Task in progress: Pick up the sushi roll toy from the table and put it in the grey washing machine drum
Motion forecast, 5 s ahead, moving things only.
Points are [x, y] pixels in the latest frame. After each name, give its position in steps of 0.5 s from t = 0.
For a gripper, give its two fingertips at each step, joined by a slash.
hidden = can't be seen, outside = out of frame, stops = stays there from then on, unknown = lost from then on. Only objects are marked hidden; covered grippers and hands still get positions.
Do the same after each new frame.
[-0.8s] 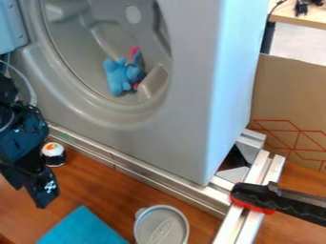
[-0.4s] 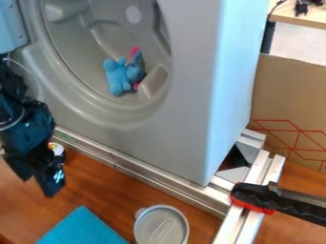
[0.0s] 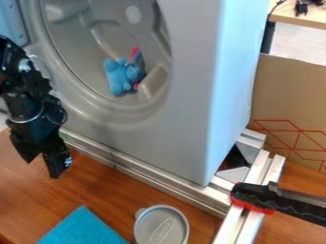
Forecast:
sushi roll toy: hidden [53, 154] [53, 154] [52, 158] [52, 147] [55, 111] [88, 90] [110, 82] [119, 83] [117, 88] [119, 88]
black robot gripper: [29, 163]/[55, 178] [32, 147]/[58, 164] [36, 154]/[62, 167] [38, 163]/[58, 172] [42, 154]/[59, 162] [48, 122]/[65, 129] [81, 99]/[100, 106] [102, 90]/[120, 97] [112, 92]/[129, 97] [107, 97]/[128, 102] [100, 102]/[125, 107]

